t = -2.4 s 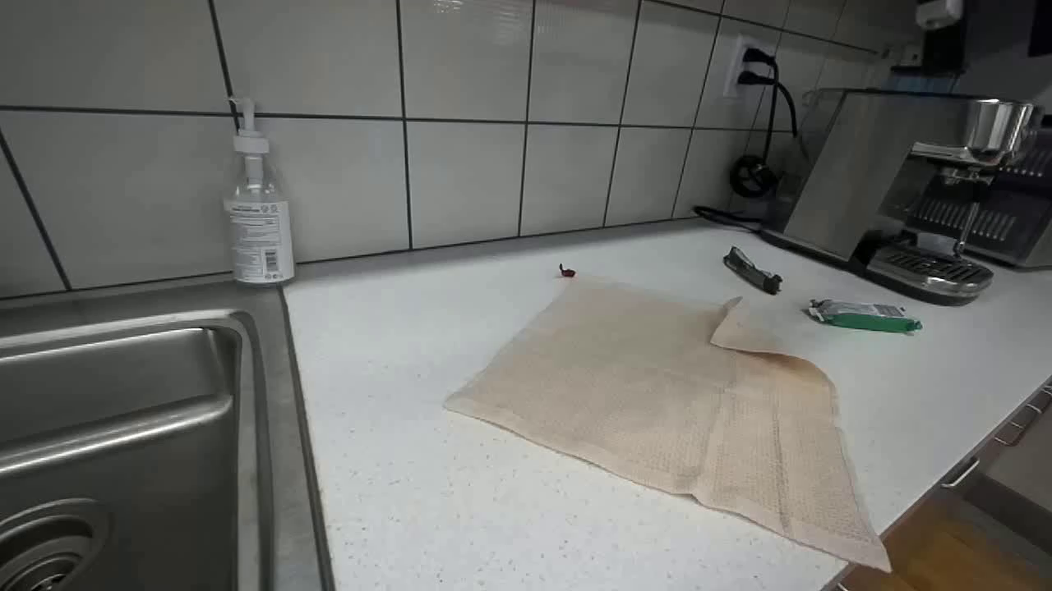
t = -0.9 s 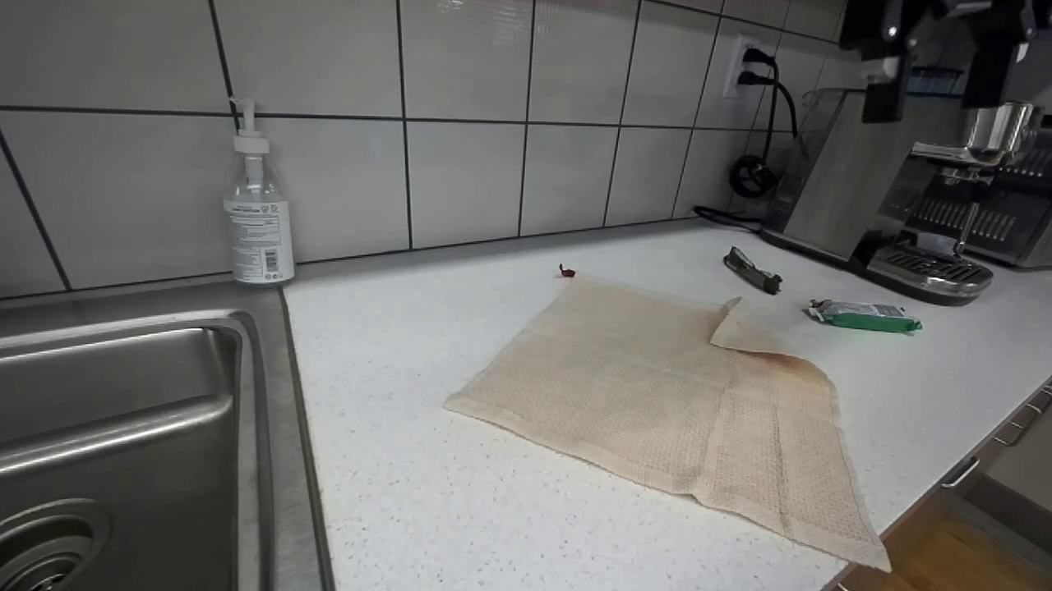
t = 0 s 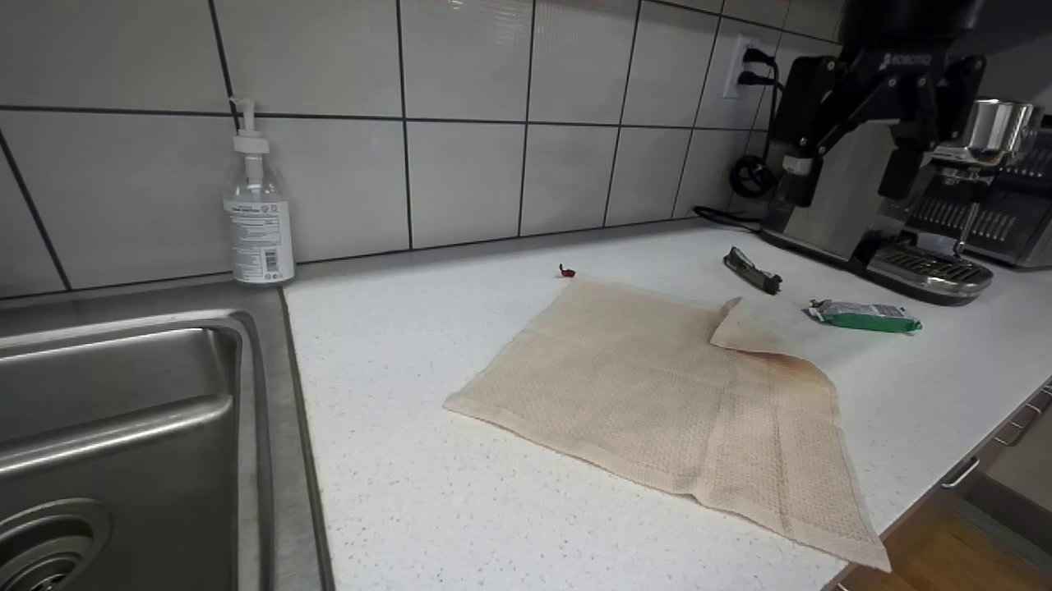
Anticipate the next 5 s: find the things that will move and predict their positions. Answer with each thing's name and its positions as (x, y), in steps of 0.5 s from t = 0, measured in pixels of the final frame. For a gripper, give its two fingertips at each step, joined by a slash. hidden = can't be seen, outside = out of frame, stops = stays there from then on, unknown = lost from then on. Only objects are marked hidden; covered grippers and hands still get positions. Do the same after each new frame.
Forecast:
gripper: (885, 195)/(802, 204) (862, 222)/(781, 228) (818, 248)/(739, 250) (778, 268)/(701, 265) (771, 288)/(696, 286) (777, 307)/(703, 306) (780, 315)/(707, 314) (787, 315)/(714, 313) (796, 318)/(722, 316) (810, 321)/(734, 319) (828, 321)/(748, 319)

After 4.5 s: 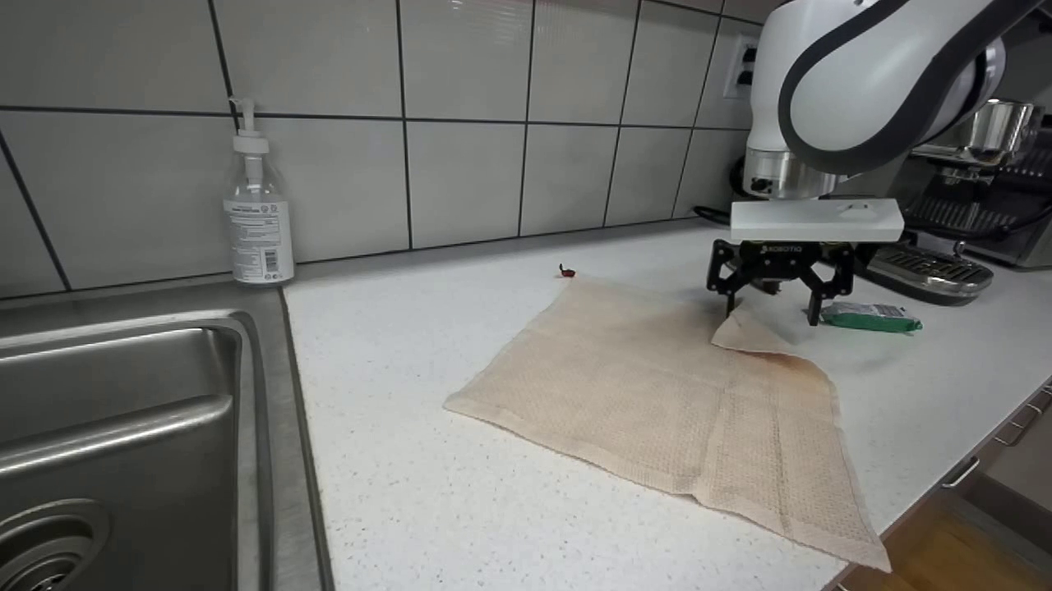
gripper: (809, 321)/(733, 319) (826, 321)/(747, 319) (821, 334)/(776, 333) (802, 340)/(799, 340) (794, 330)/(792, 330) (767, 304)/(765, 303) (729, 301)/(727, 300) (694, 290)/(691, 289) (655, 281)/(652, 280) (627, 277)/(624, 277) (607, 278)/(604, 278)

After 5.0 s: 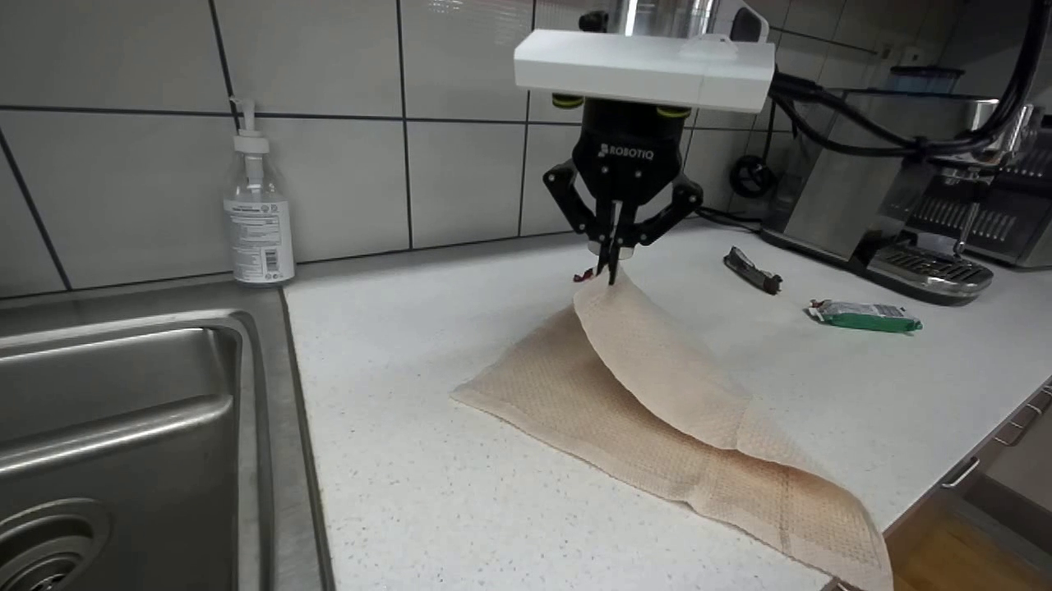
gripper: (607, 278)/(604, 278) (590, 284)/(587, 284) (582, 294)/(579, 294) (568, 300)/(565, 300) (561, 304)/(558, 304) (558, 317)/(555, 317) (550, 328)/(547, 328) (546, 337)/(543, 336) (538, 343)/(536, 343) (543, 347)/(514, 341) (565, 339)/(492, 326)

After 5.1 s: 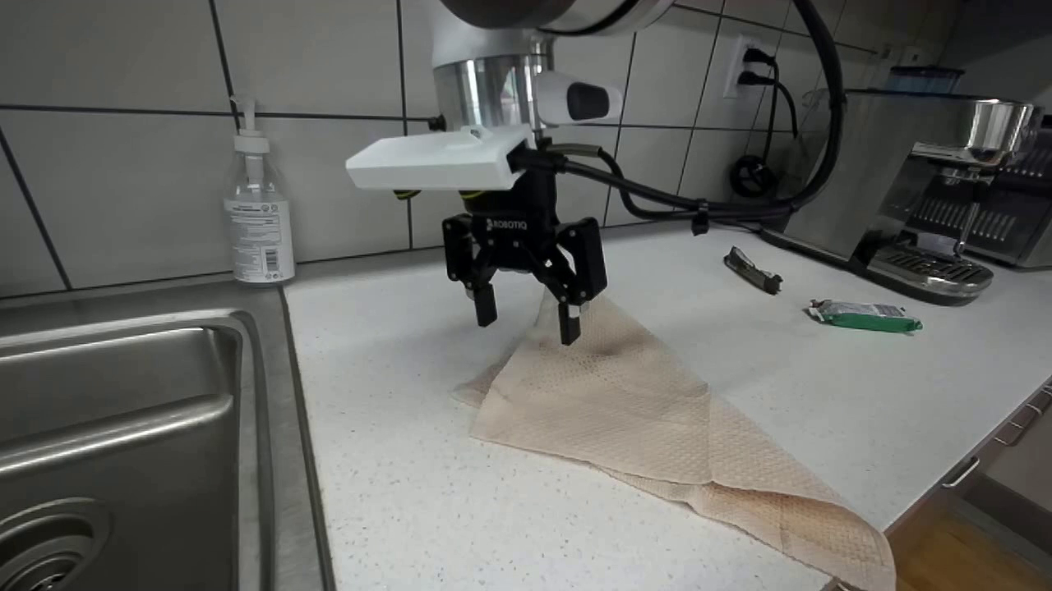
gripper: (568, 338)/(489, 324) (566, 332)/(485, 317) (595, 341)/(505, 326) (657, 359)/(550, 353) (737, 382)/(616, 387) (834, 413)/(698, 425) (920, 455)/(773, 470) (946, 473)/(795, 485) (938, 484)/(795, 496) stops

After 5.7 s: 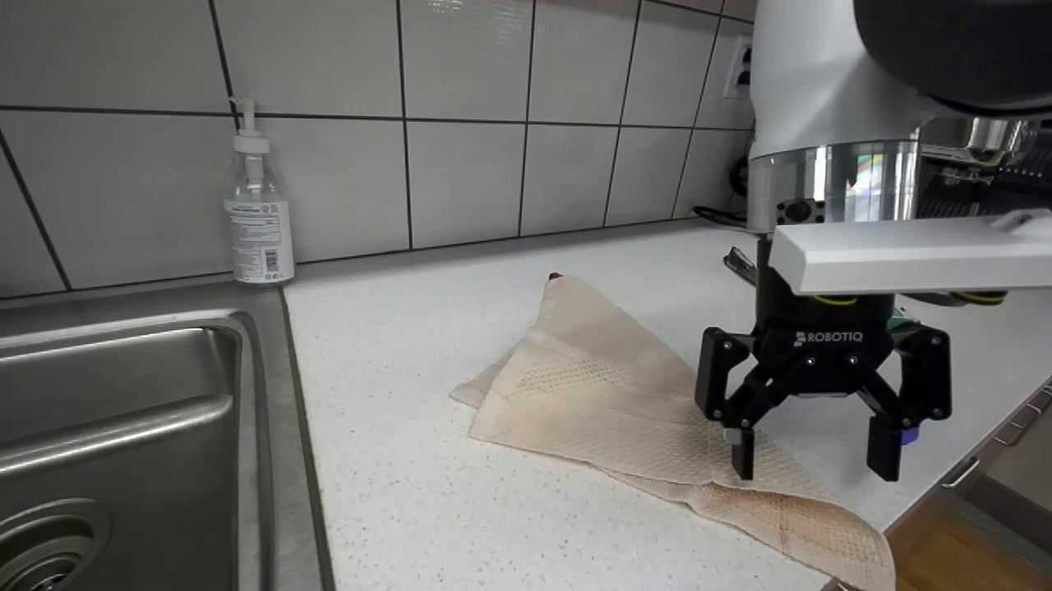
gripper: (873, 470)/(749, 474) (869, 480)/(749, 481) (886, 494)/(766, 489) (916, 512)/(791, 504) (915, 530)/(786, 509) (923, 546)/(791, 519) (939, 561)/(806, 535) (936, 565)/(802, 535) (931, 573)/(798, 540) (932, 581)/(800, 549) (897, 580)/(811, 559)

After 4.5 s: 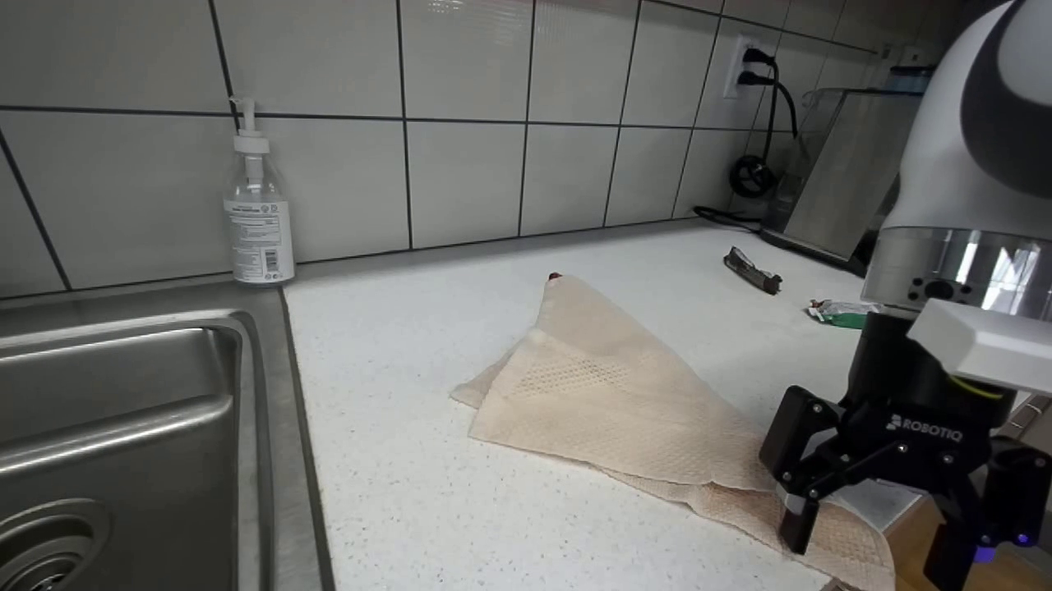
beige cloth towel: (648, 427) (650, 428) (653, 430) (657, 432) (656, 429) (652, 422) (649, 416) (645, 411) (637, 406) (628, 400) (620, 396)
gripper: (932, 581)/(800, 549) (902, 581)/(810, 558) (859, 579)/(842, 575) (858, 579)/(844, 576) (859, 575)/(846, 572) (839, 529)/(827, 527) (833, 501)/(821, 499) (820, 472)/(808, 470) (802, 448)/(791, 446) (775, 420)/(763, 417) (746, 389)/(734, 386)

